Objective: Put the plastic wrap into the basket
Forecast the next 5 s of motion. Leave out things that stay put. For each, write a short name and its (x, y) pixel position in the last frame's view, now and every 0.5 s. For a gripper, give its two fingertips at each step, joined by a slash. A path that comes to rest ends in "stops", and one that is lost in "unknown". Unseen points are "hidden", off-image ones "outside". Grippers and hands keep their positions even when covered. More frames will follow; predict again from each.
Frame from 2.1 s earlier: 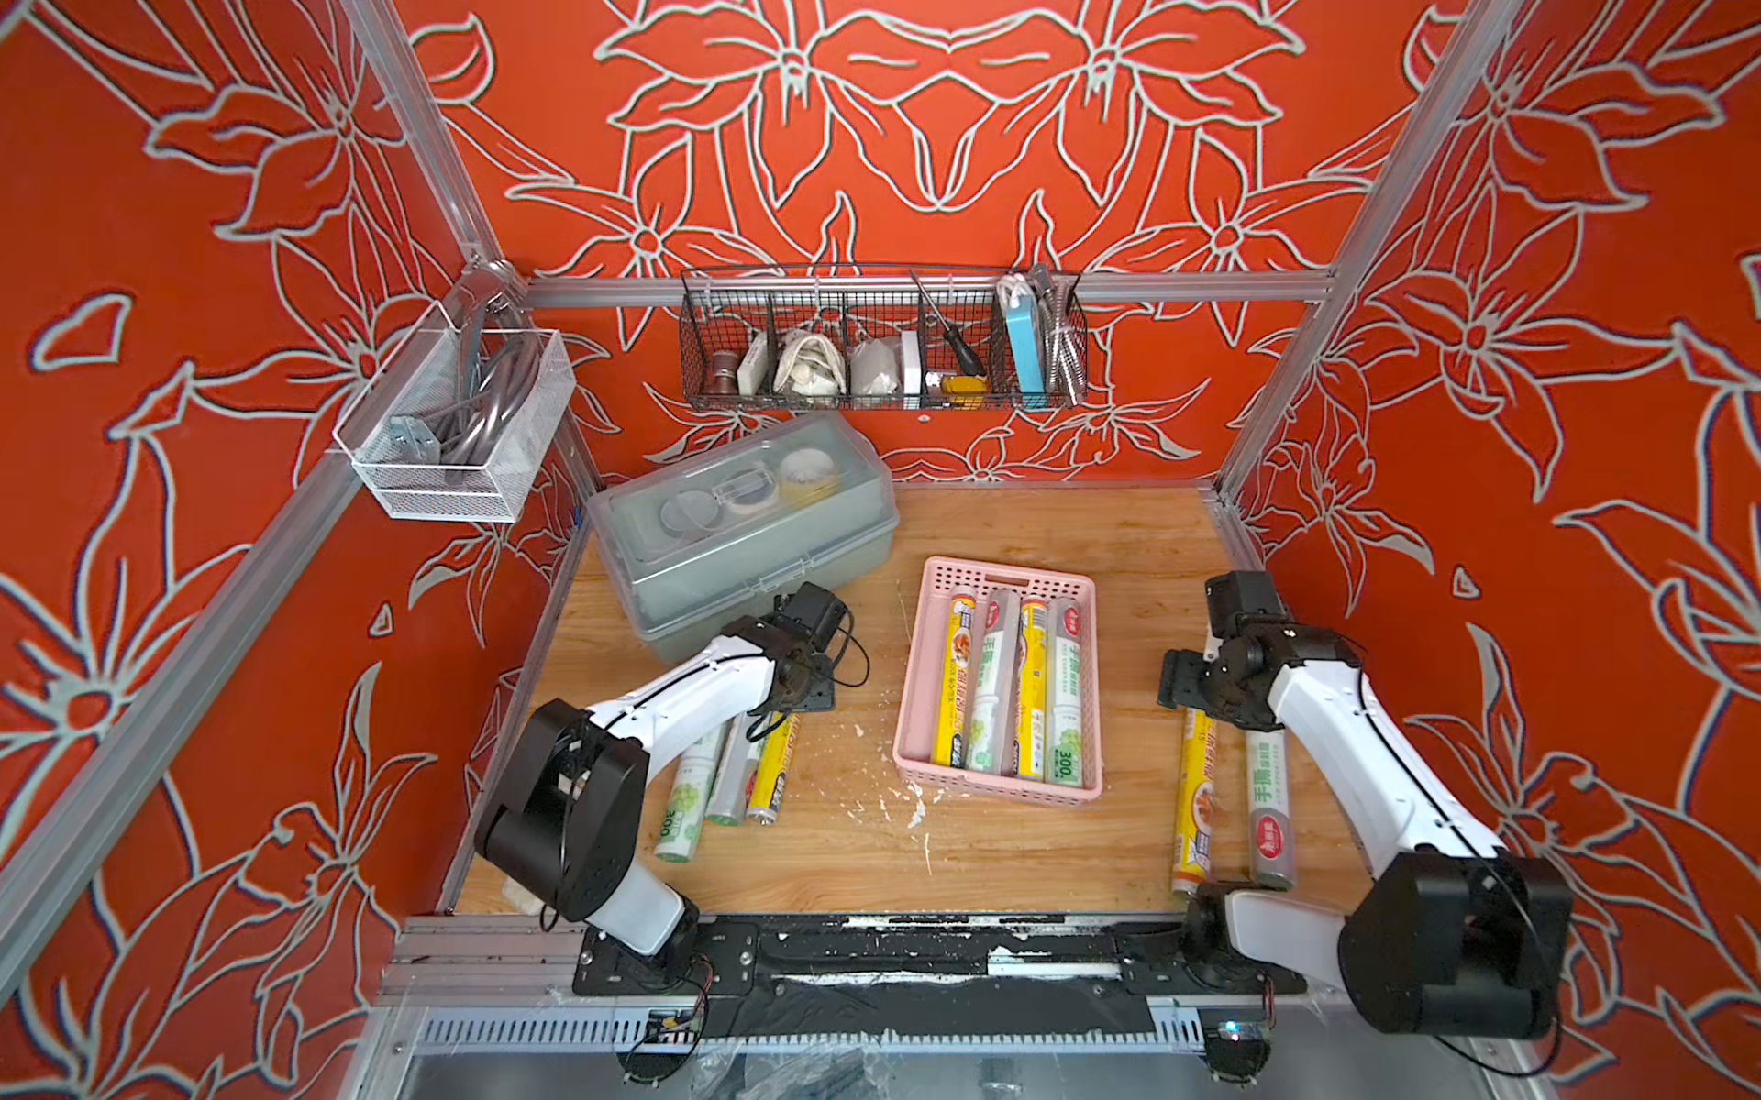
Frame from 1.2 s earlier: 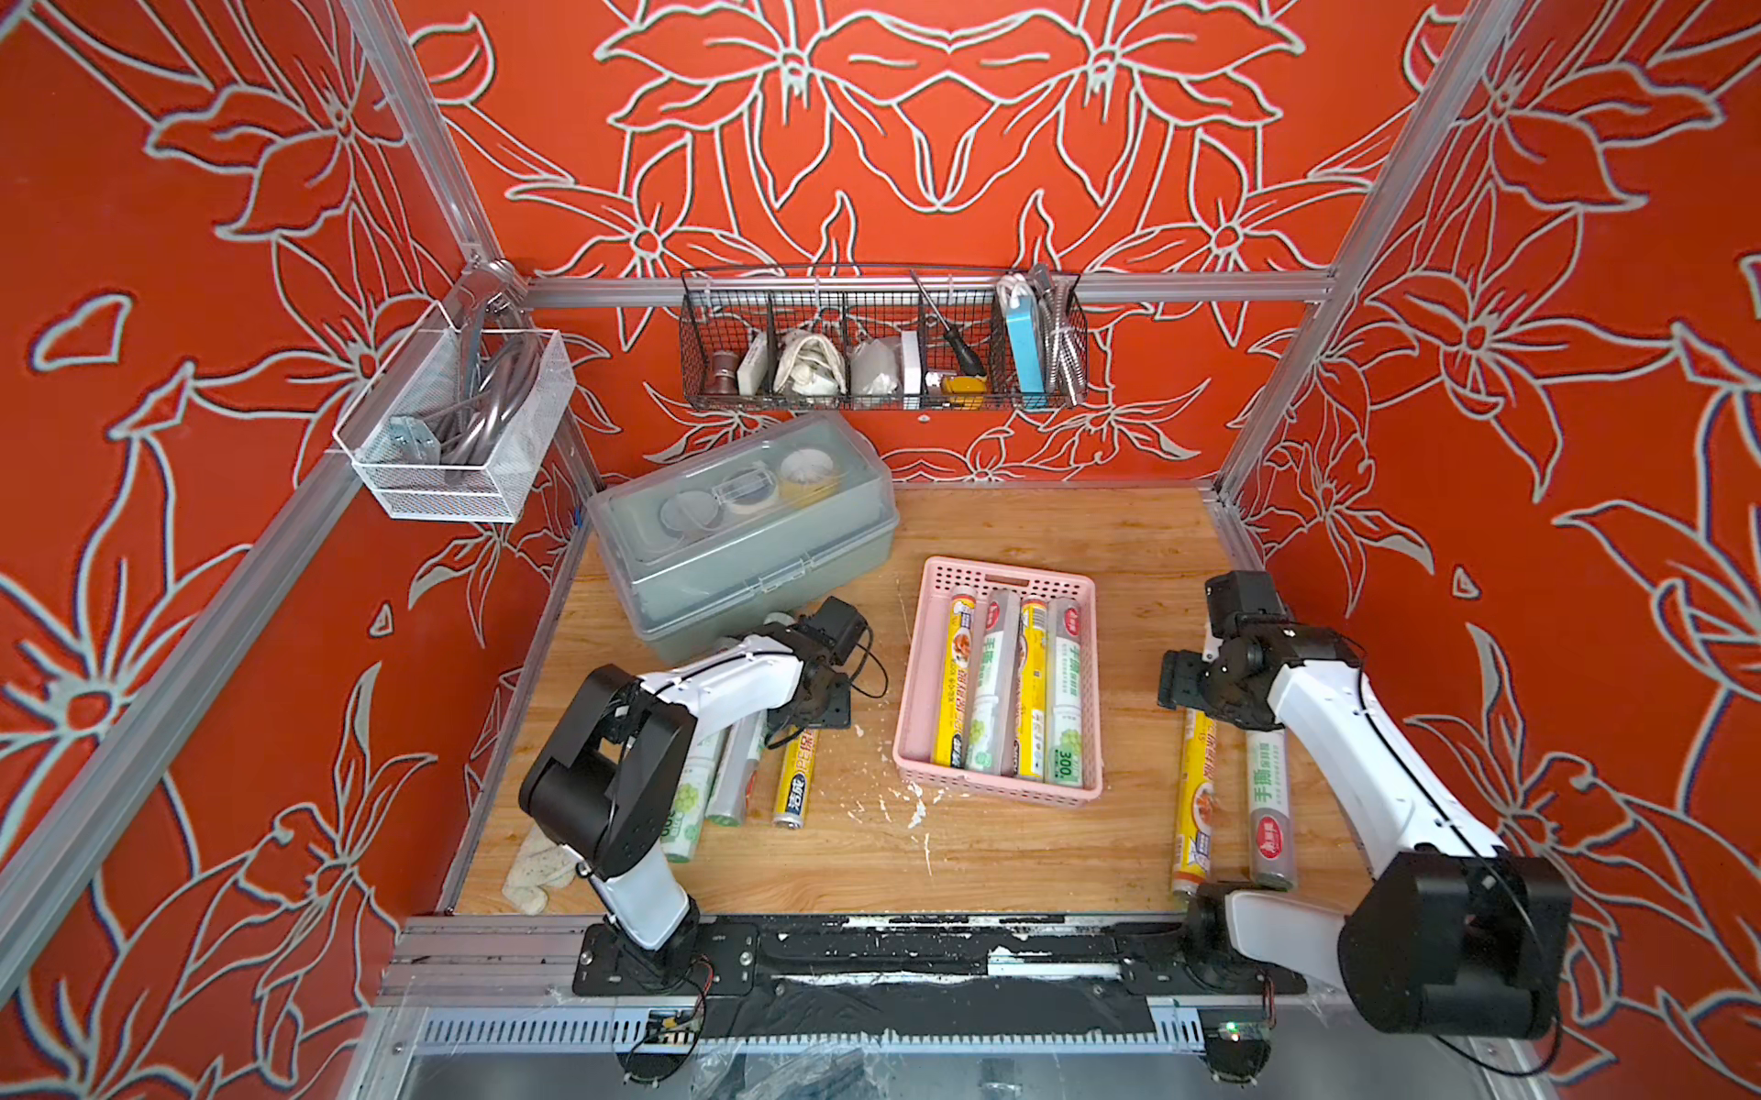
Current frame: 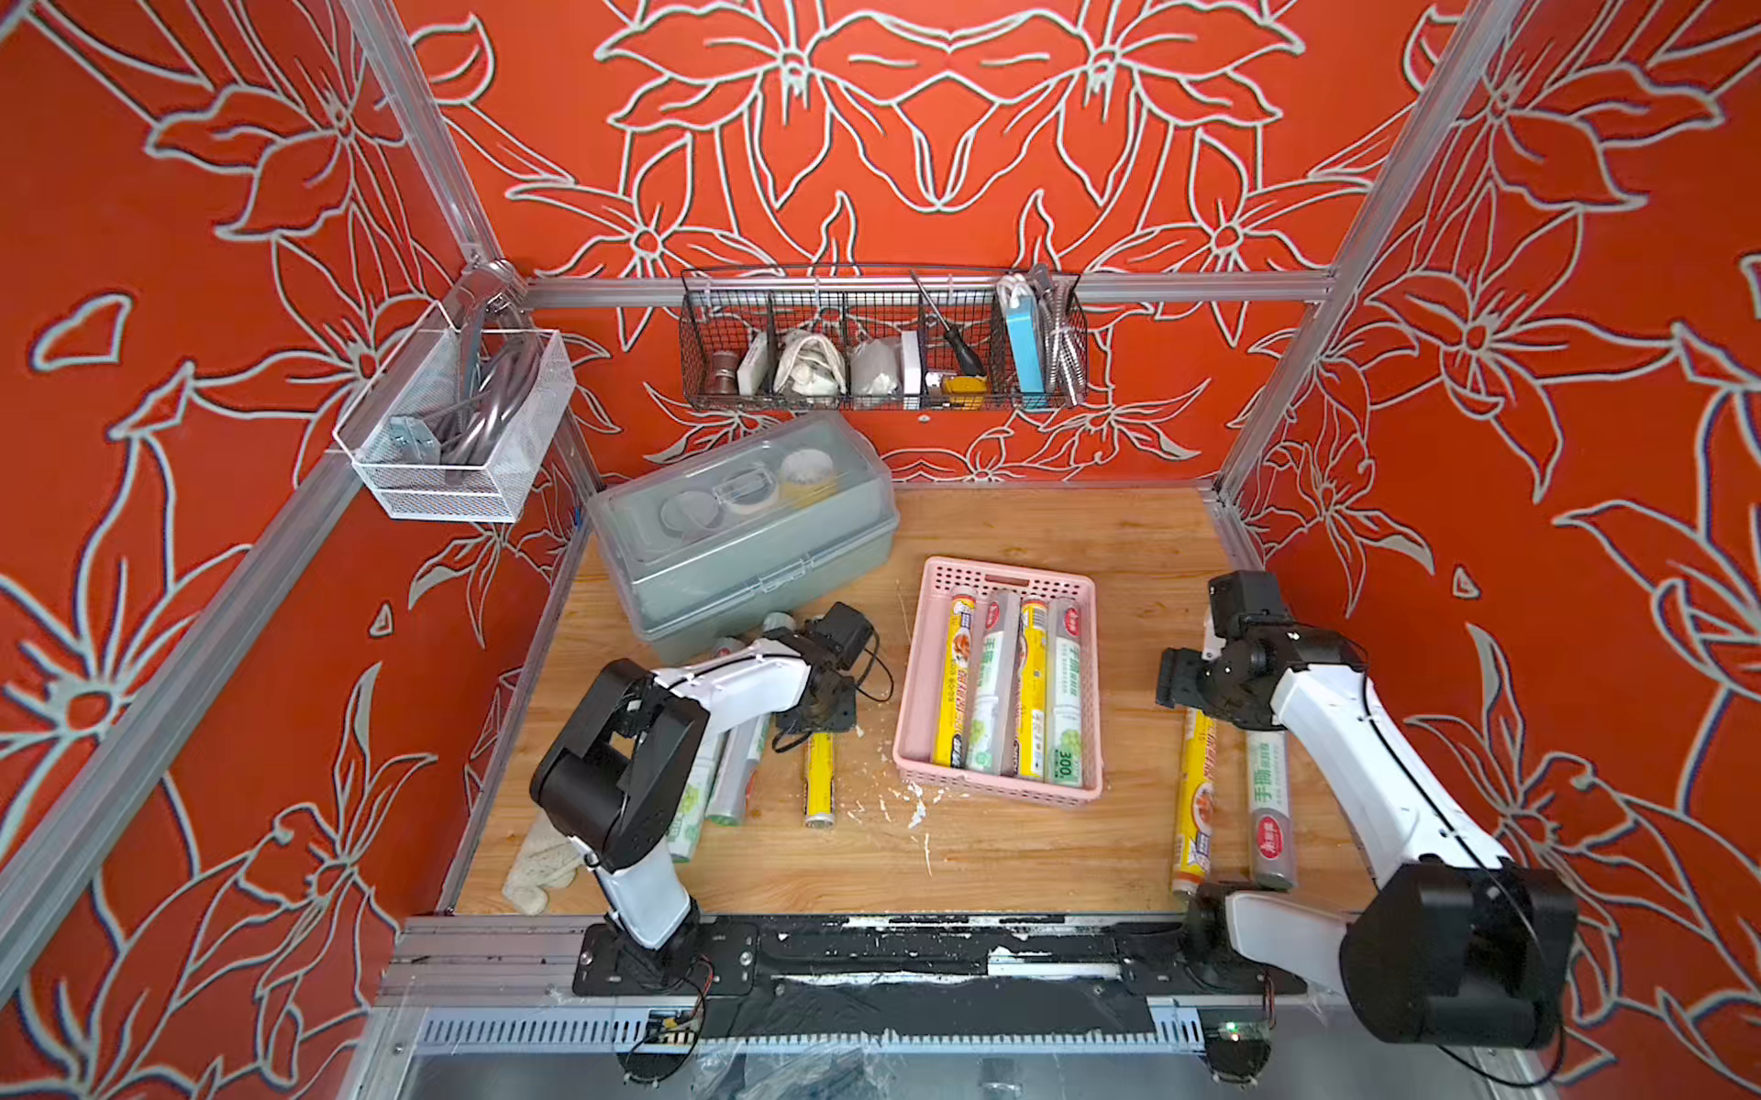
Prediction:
short yellow plastic wrap roll: (823, 737) (836, 698) (894, 667) (928, 665) (931, 672) stops
robot's left gripper: (811, 721)/(836, 720) (826, 676)/(852, 675) (904, 624)/(932, 625) (925, 639)/(950, 643) (922, 651)/(948, 655) (923, 667)/(950, 671) (924, 666)/(959, 670) (925, 667)/(960, 672) (924, 658)/(967, 667) (917, 683)/(958, 689) (928, 698)/(965, 703)

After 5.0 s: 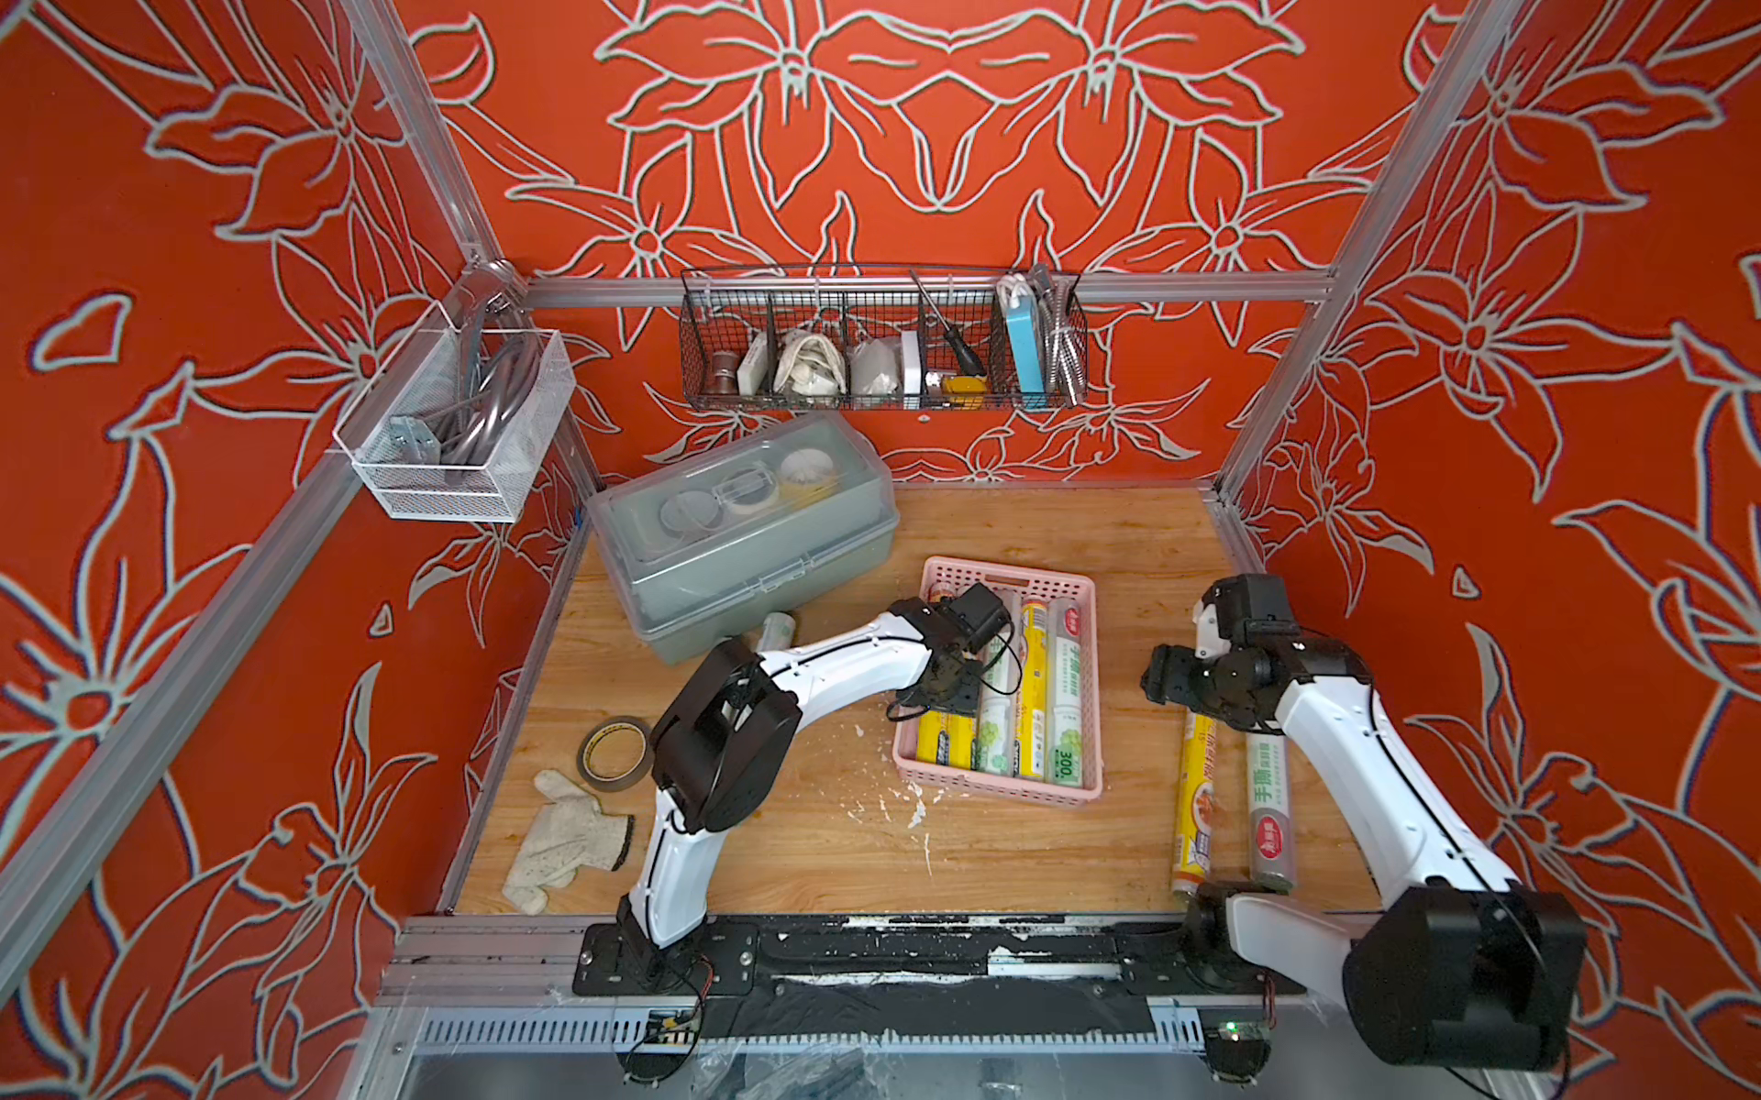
long yellow plastic wrap roll: (1197, 775) (1197, 775) (1197, 775) (1197, 775) (1197, 775) (1191, 775) (1173, 778) (1162, 776) (1154, 772) (1146, 768) (1150, 668)
robot's left gripper: (928, 698)/(965, 703) (923, 687)/(963, 694) (861, 642)/(907, 646) (833, 675)/(879, 679) stops
robot's right gripper: (1147, 683)/(1202, 699) (1147, 683)/(1202, 699) (1150, 688)/(1208, 704) (1183, 705)/(1249, 725) (1173, 726)/(1237, 747) (1159, 733)/(1210, 752) (1142, 731)/(1192, 748) (1133, 745)/(1181, 760) (1122, 757)/(1165, 767) (1131, 762)/(1160, 769) (1139, 657)/(1169, 665)

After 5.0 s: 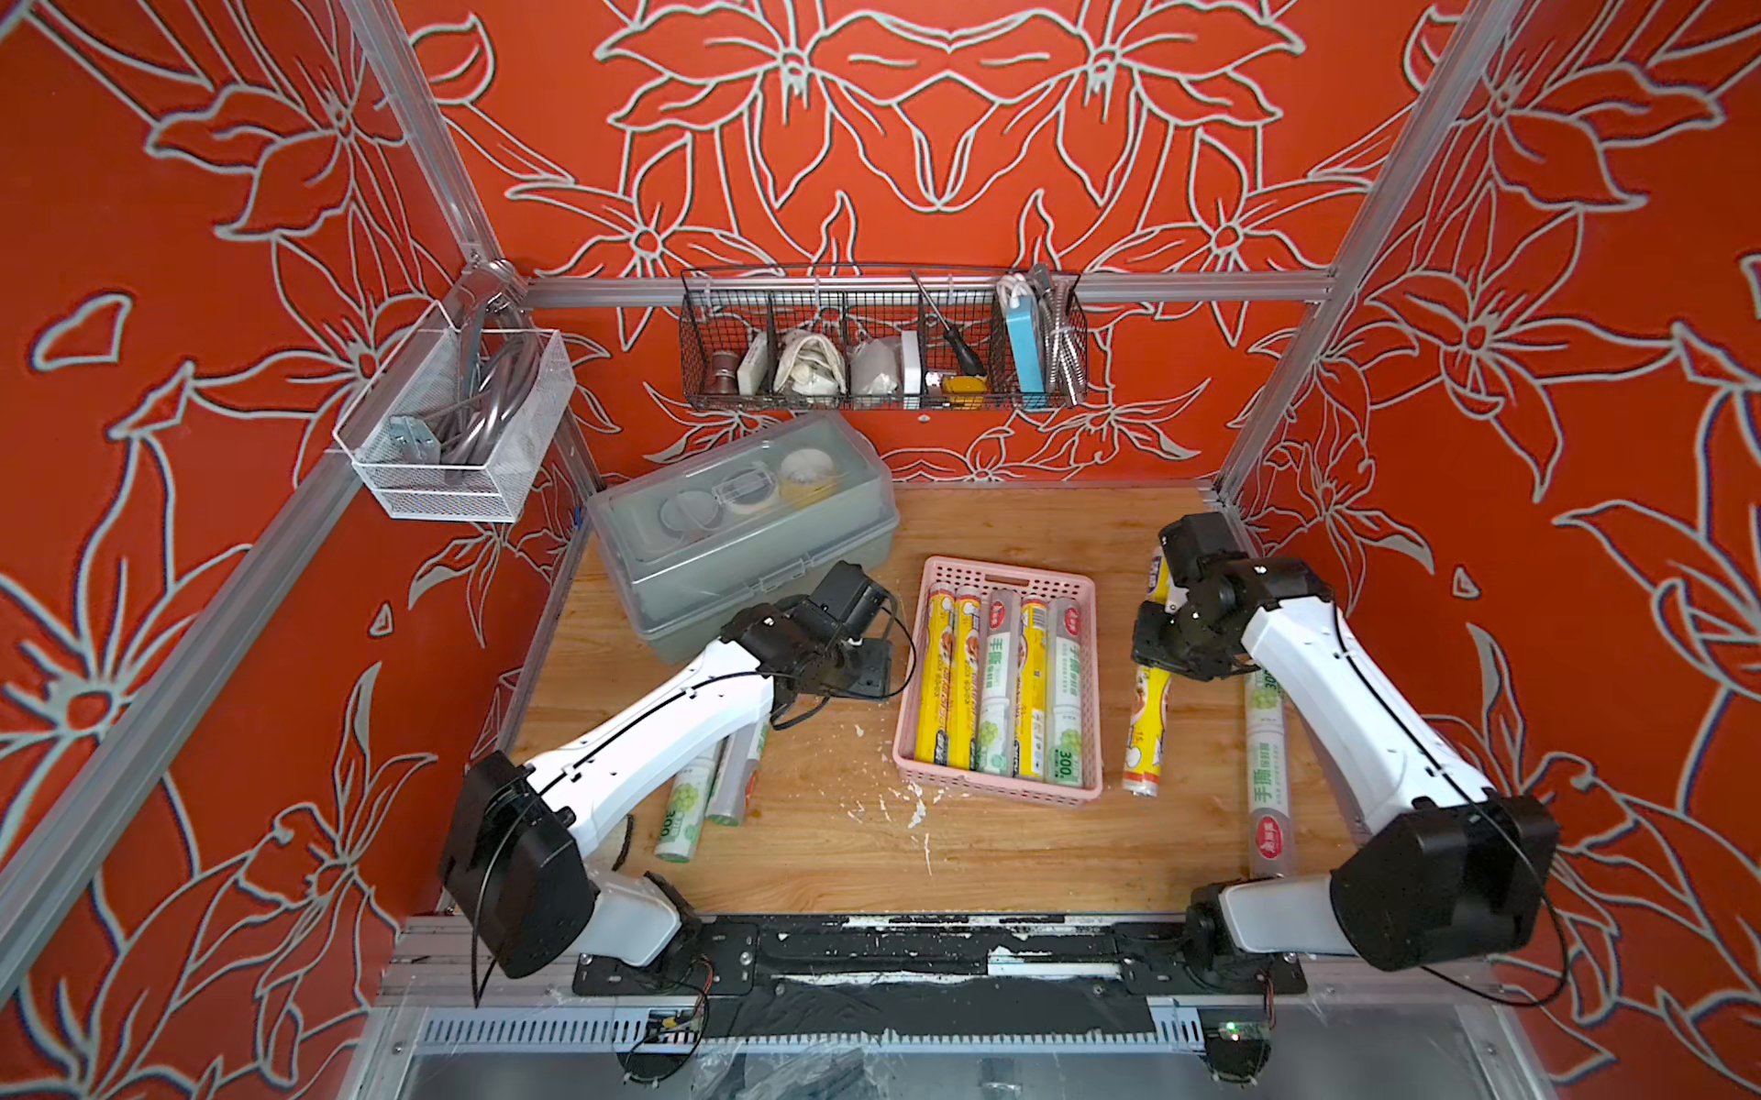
long yellow plastic wrap roll: (1150, 668) (1104, 642) (1061, 659) (1057, 672) stops
white-green plastic wrap roll: (751, 718) (751, 718) (751, 718) (751, 718) (751, 718) (751, 718) (751, 718) (751, 718) (751, 718) (770, 719) (796, 720)
robot's left gripper: (840, 670)/(886, 674) (831, 665)/(879, 668) (828, 668)/(875, 672) (828, 669)/(875, 672) (827, 669)/(875, 673) (827, 669)/(875, 673) (815, 669)/(864, 675) (756, 699)/(809, 699) (739, 709)/(791, 707) (747, 714)/(799, 711) (771, 720)/(821, 715)
robot's right gripper: (1139, 657)/(1169, 665) (1092, 631)/(1119, 642) (1049, 644)/(1076, 652) (1042, 664)/(1069, 671) (1032, 673)/(1066, 680) (1049, 649)/(1090, 658) (1066, 631)/(1108, 638) (1048, 645)/(1092, 646) stops

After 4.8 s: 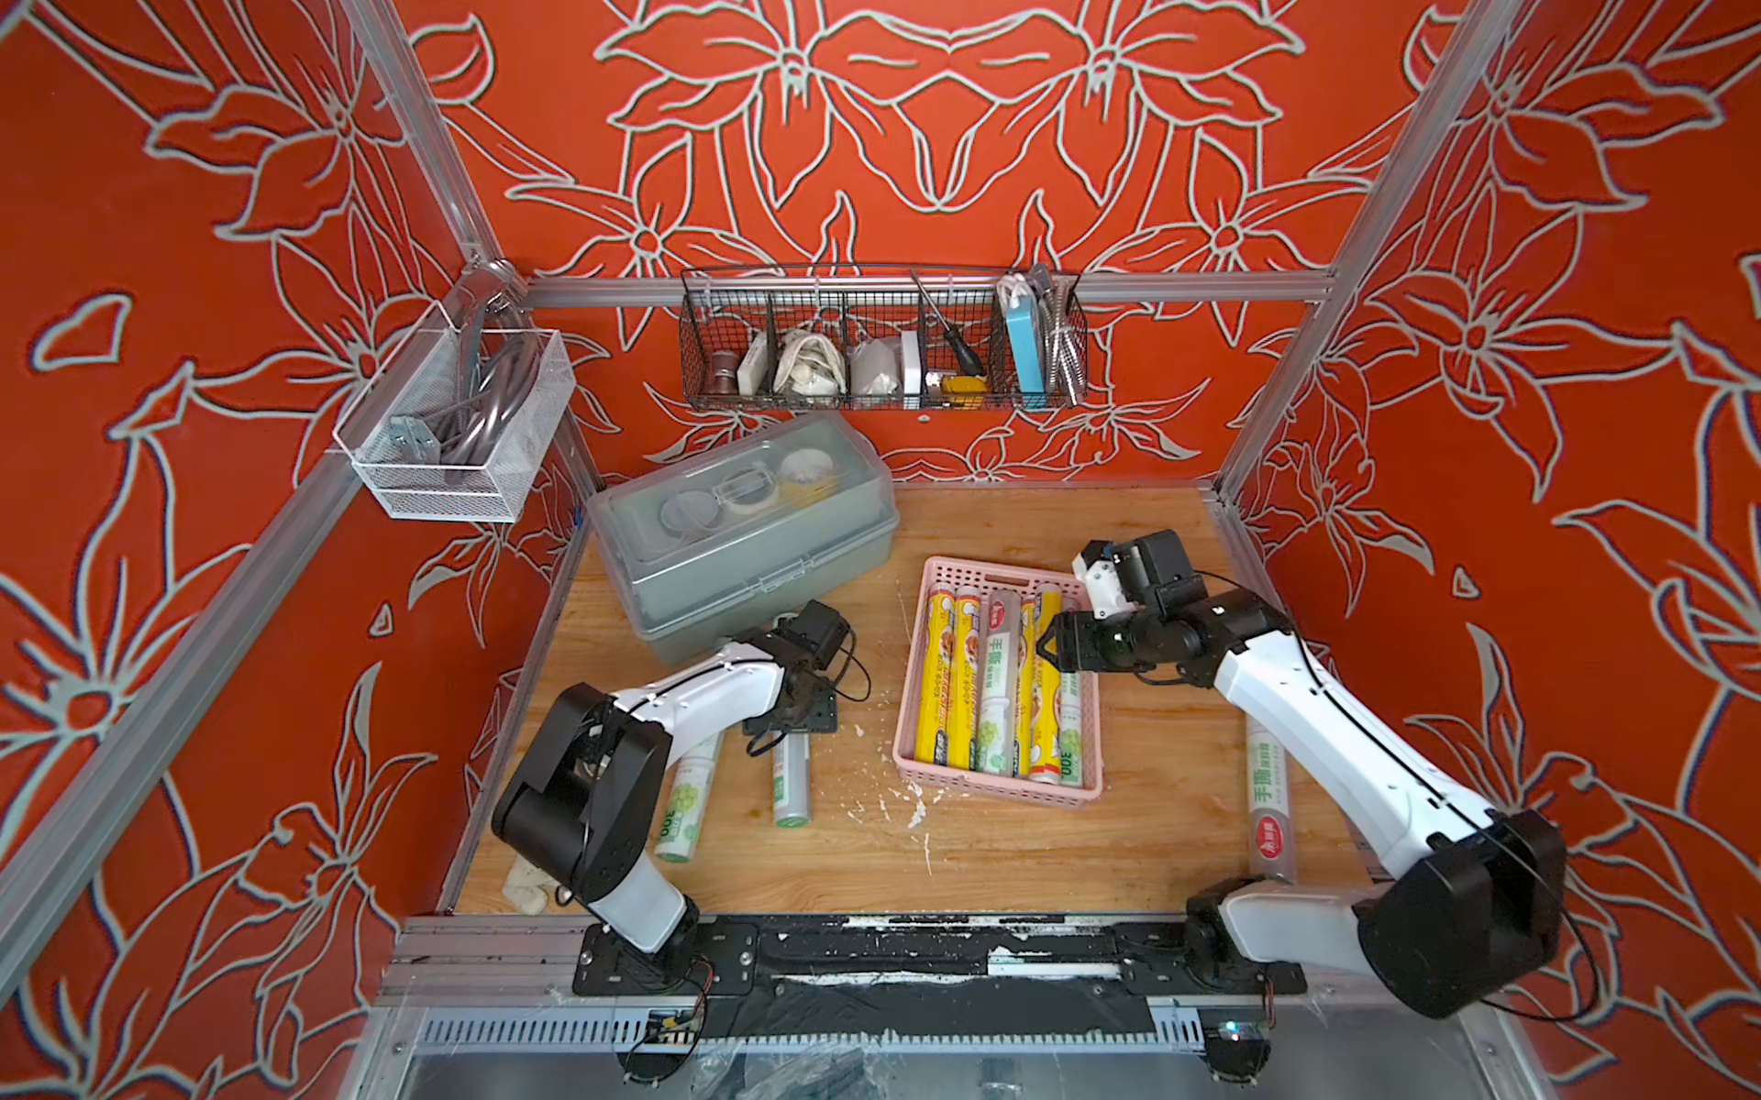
white-green plastic wrap roll: (790, 720) (806, 720) (806, 720) (862, 676) (927, 639) (978, 647) (995, 661) (993, 665) stops
robot's left gripper: (766, 720)/(818, 718) (780, 723)/(825, 717) (790, 723)/(822, 719) (840, 693)/(875, 692) (925, 636)/(961, 637) (967, 646)/(1000, 649) (992, 667)/(1025, 670) (993, 675)/(1026, 678) (971, 665)/(1014, 670) (963, 660)/(1006, 665) (959, 629)/(1006, 637)
robot's right gripper: (1040, 648)/(1084, 649) (1040, 650)/(1084, 650) (1039, 652)/(1083, 653) (1058, 649)/(1103, 651) (1091, 651)/(1137, 658) stops

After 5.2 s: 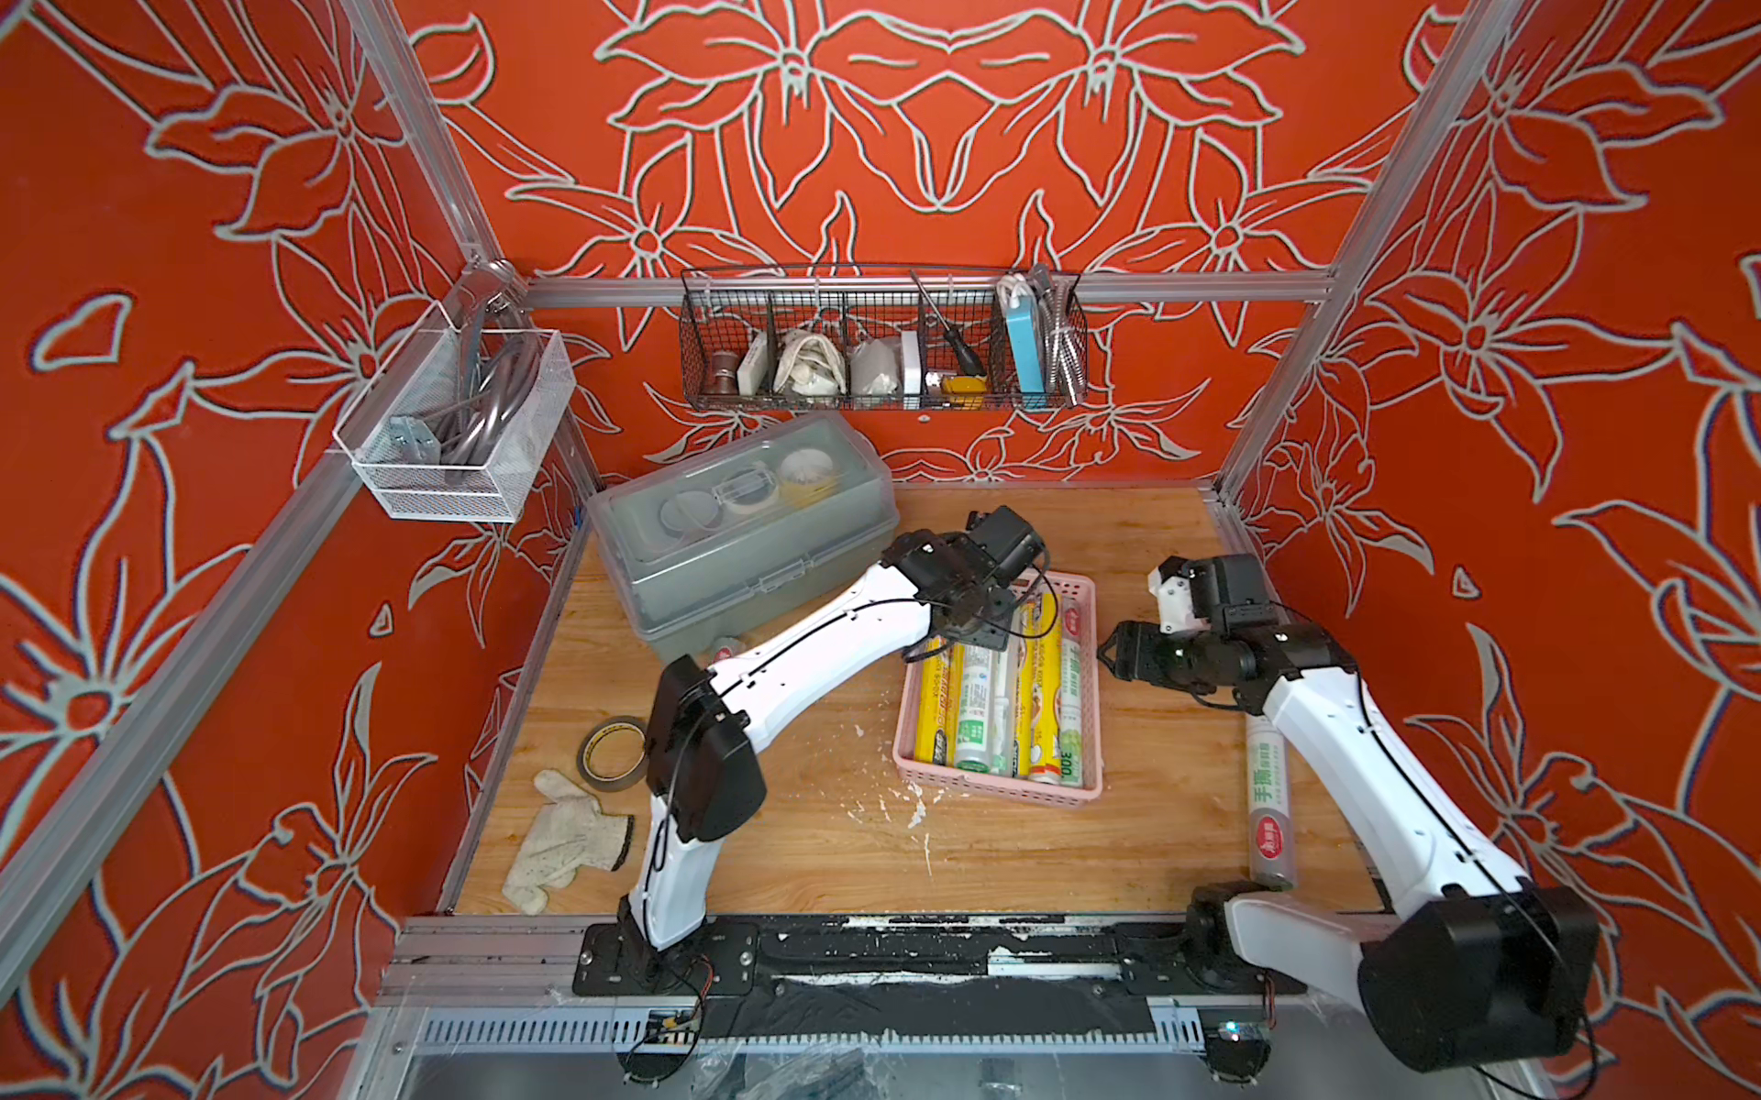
white-green plastic wrap roll: (1266, 773) (1266, 773) (1266, 773) (1266, 773) (1263, 772) (1246, 765) (1217, 757) (1191, 751) (1171, 728) (1137, 690) (1103, 652)
robot's left gripper: (945, 615)/(993, 625) (833, 643)/(886, 652) (828, 667)/(879, 677) (845, 671)/(896, 681) stops
robot's right gripper: (1102, 653)/(1148, 663) (1113, 659)/(1162, 670) (1198, 691)/(1269, 710) (1238, 725)/(1317, 761) (1217, 736)/(1292, 773) (1204, 733)/(1266, 768) (1183, 728)/(1238, 758) (1165, 734)/(1220, 759) (1174, 735)/(1210, 750) (1145, 665)/(1179, 679) (1089, 642)/(1121, 655)

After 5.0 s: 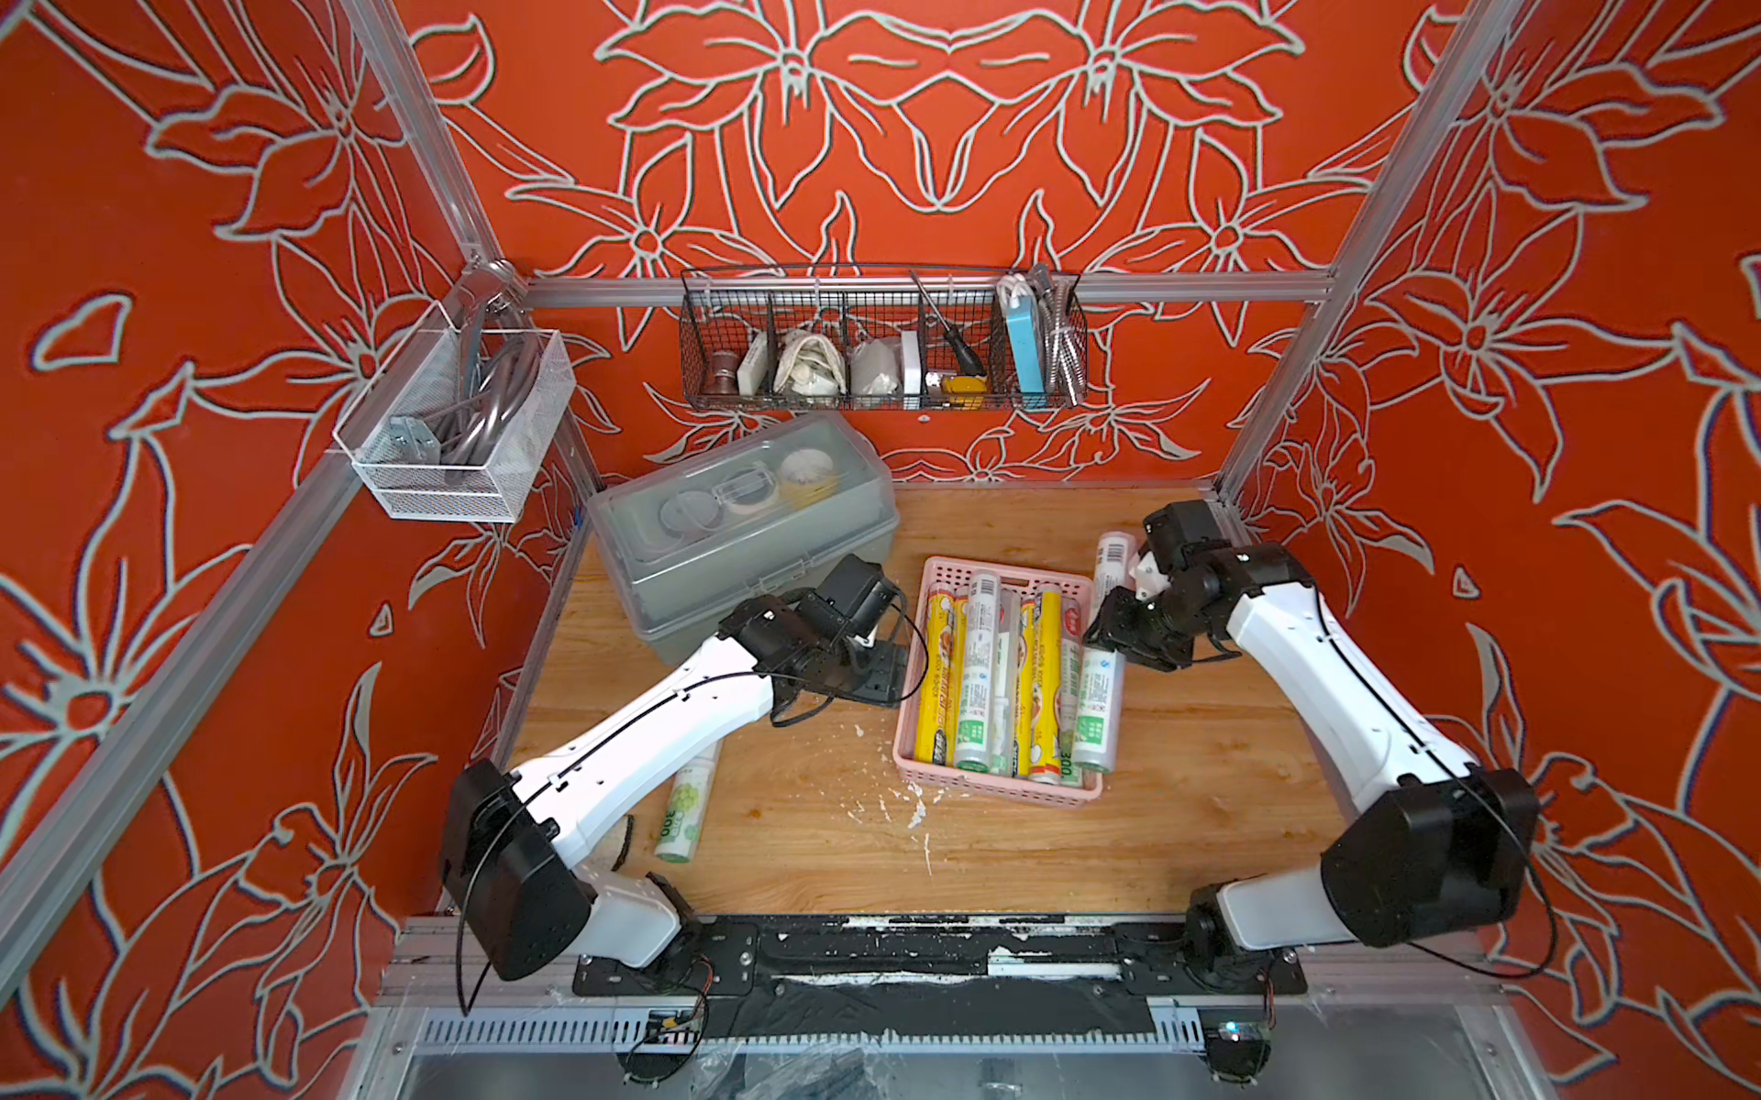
white-green plastic wrap roll: (1103, 652) (1046, 654) (1020, 662) stops
white-green plastic wrap roll: (702, 748) (702, 748) (702, 748) (702, 748) (702, 748) (702, 748) (702, 748) (702, 748) (702, 748) (707, 748) (740, 745)
robot's left gripper: (851, 672)/(901, 681) (851, 673)/(901, 681) (849, 674)/(899, 683) (849, 673)/(899, 682) (849, 673)/(899, 682) (847, 671)/(897, 680) (808, 671)/(859, 677) (744, 716)/(802, 711) (675, 749)/(742, 718) (686, 768)/(750, 738) (714, 757)/(774, 737)
robot's right gripper: (1089, 642)/(1121, 655) (1026, 639)/(1056, 651) (1008, 649)/(1039, 660) (1006, 657)/(1037, 667) (1001, 653)/(1041, 663) (1036, 612)/(1080, 622) (1052, 626)/(1097, 629) (1031, 641)/(1073, 635) (1019, 641)/(1060, 633) stops

